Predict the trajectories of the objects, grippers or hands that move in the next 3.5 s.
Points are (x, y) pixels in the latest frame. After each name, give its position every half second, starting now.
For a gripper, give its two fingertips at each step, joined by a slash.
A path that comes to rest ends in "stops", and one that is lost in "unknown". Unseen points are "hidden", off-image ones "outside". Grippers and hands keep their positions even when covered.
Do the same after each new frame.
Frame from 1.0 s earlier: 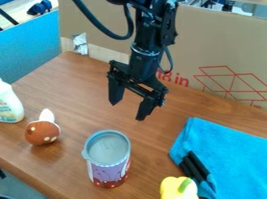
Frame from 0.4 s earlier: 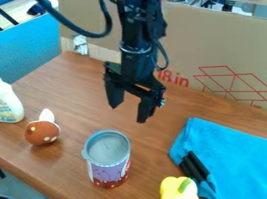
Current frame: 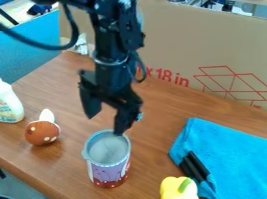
purple and red can with gray lid: (108, 158) (108, 158) (108, 158) (116, 149) (129, 132) (143, 116) (151, 105) (151, 102)
black robot gripper: (90, 118)/(118, 135) (84, 148)/(110, 173) (77, 155)/(103, 181) (84, 149)/(110, 171) (99, 138)/(125, 155) (115, 127)/(141, 139) (123, 118)/(150, 127) (121, 113)/(148, 121)

